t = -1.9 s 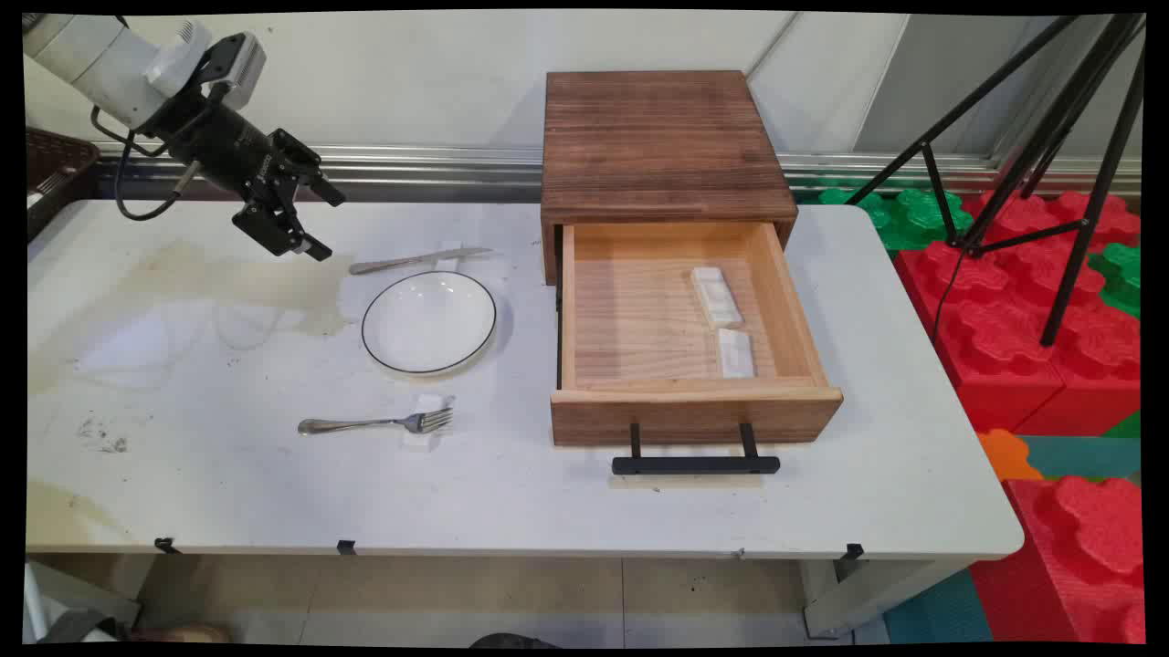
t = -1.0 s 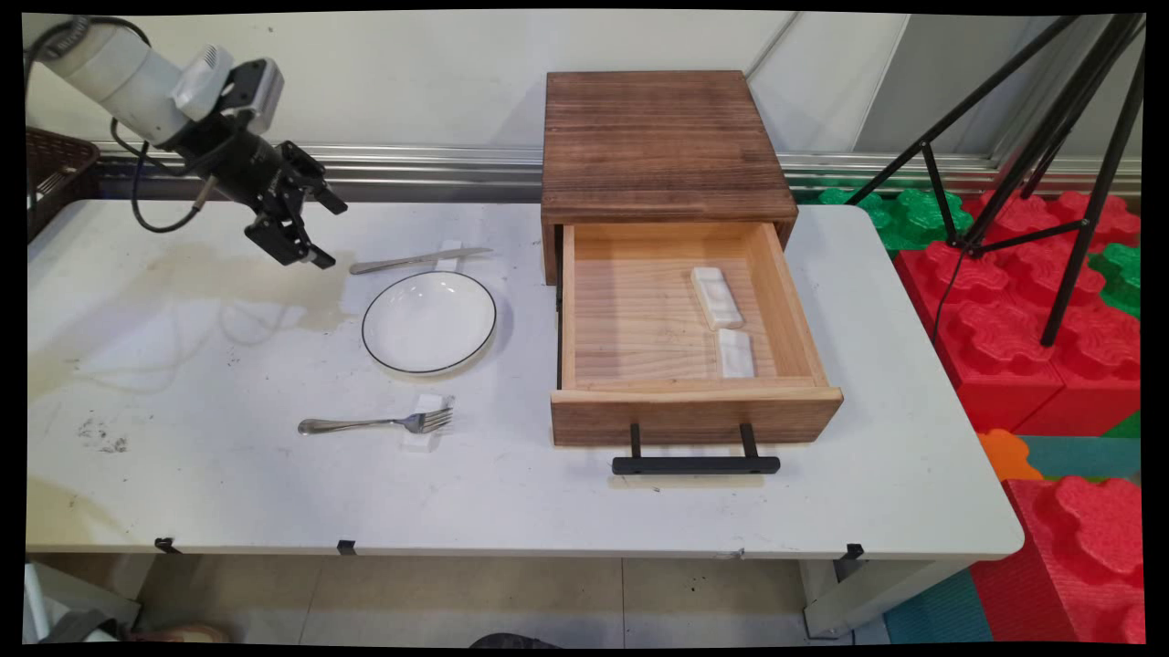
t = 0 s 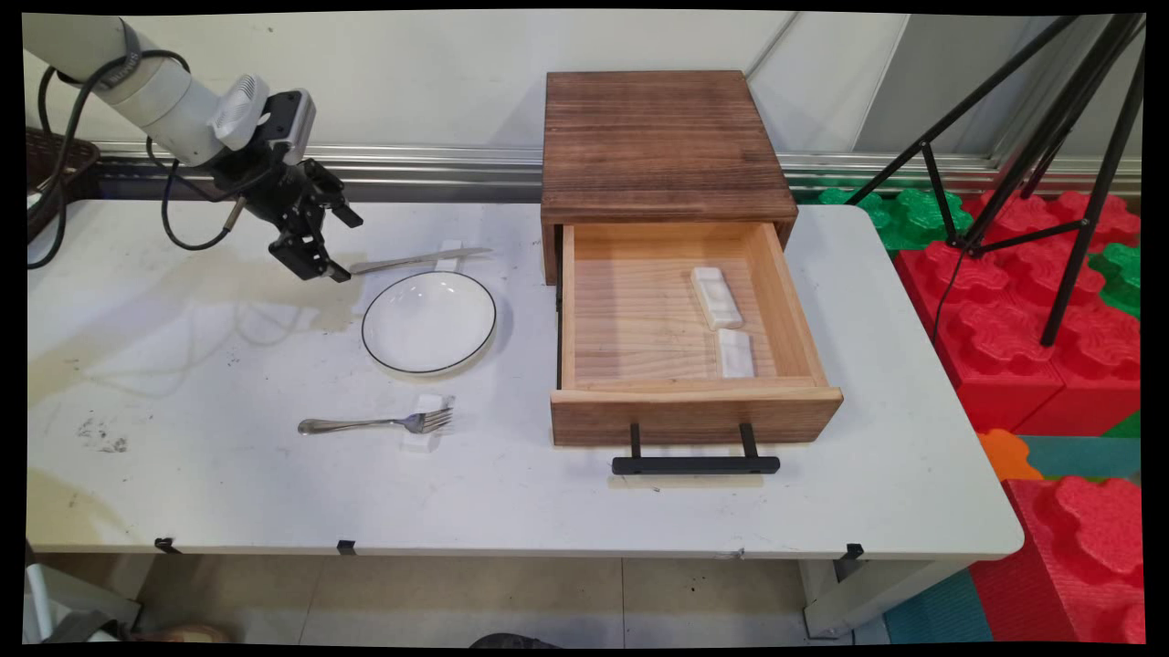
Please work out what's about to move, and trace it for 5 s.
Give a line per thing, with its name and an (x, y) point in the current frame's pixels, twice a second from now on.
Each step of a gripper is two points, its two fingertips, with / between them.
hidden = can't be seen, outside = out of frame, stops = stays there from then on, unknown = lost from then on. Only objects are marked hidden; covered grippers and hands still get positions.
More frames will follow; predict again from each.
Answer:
silver table knife: (418, 259) (418, 259) (418, 259) (418, 259) (418, 259) (418, 259) (419, 256) (419, 250) (407, 238) (389, 226) (379, 205)
black robot gripper: (347, 277)/(360, 223) (359, 270)/(368, 216) (373, 272)/(378, 221) (384, 272)/(388, 222) (398, 275)/(400, 227) (409, 274)/(411, 234) (414, 267)/(416, 244) (413, 258)/(415, 248) (404, 247)/(406, 236) (385, 233)/(388, 222) (377, 213)/(380, 201)

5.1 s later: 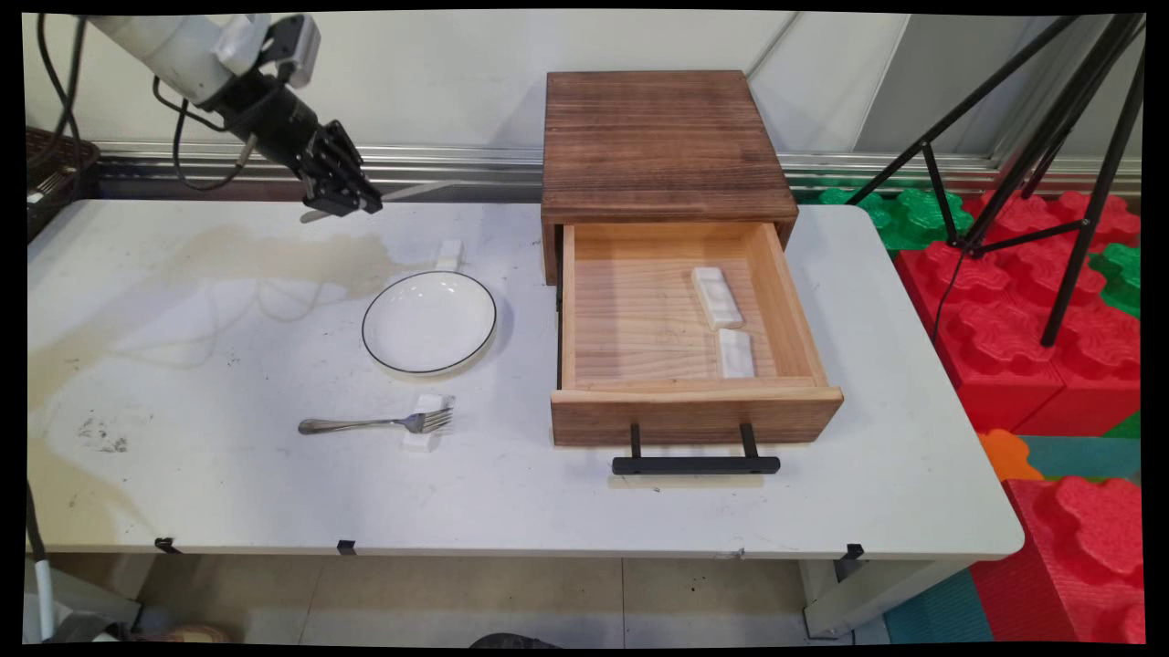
silver table knife: (376, 199) (406, 181) (453, 173) (537, 173) (604, 191) (646, 212) (671, 233) (679, 247) (684, 260) (685, 271) (680, 281)
black robot gripper: (374, 208)/(378, 195) (402, 190)/(406, 178) (449, 184)/(453, 172) (527, 187)/(532, 175) (593, 204)/(598, 191) (637, 227)/(640, 214) (662, 247)/(664, 235) (669, 261)/(671, 248) (673, 273)/(675, 261) (674, 284)/(676, 273) (672, 294)/(674, 279)

